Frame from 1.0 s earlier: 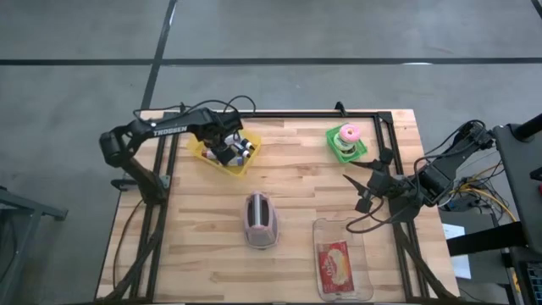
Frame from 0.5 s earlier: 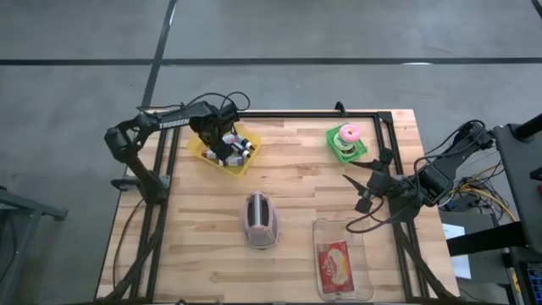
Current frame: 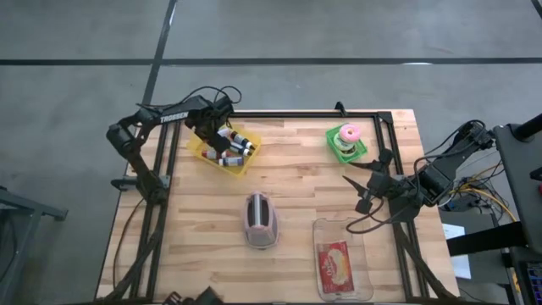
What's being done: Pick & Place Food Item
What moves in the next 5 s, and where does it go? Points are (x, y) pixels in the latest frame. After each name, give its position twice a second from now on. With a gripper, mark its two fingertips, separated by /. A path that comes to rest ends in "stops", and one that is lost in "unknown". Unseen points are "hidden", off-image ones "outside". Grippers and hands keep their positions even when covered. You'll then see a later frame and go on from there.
robot's left gripper: (207, 140)/(211, 144) (207, 142)/(210, 145) (204, 145)/(209, 150) (202, 142)/(208, 150) (203, 133)/(211, 142) (205, 121)/(217, 127) (225, 137)/(224, 153) (211, 192)/(200, 209) (207, 208)/(193, 224) (208, 212)/(195, 226) (213, 208)/(202, 223)
robot's right gripper: (343, 176)/(348, 164) (343, 176)/(348, 164) (343, 176)/(348, 164) (343, 176)/(348, 164) (343, 176)/(348, 164) (343, 174)/(348, 163) (347, 178)/(350, 166) (373, 206)/(368, 192) (385, 222)/(376, 210) (387, 232)/(378, 222) (373, 236)/(365, 225)

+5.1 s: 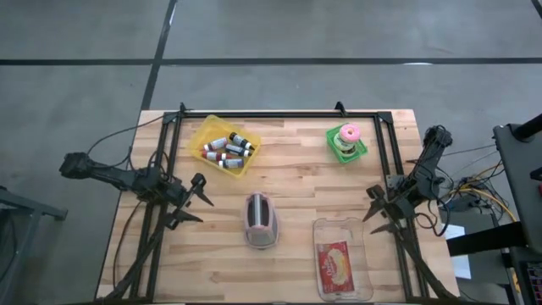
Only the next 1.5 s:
robot's left gripper: (213, 206)/(203, 222) (217, 195)/(210, 212) (219, 182)/(215, 199) (220, 182)/(216, 198)
robot's right gripper: (371, 234)/(364, 223) (358, 215)/(355, 203) (349, 195)/(349, 184) (345, 185)/(347, 174)

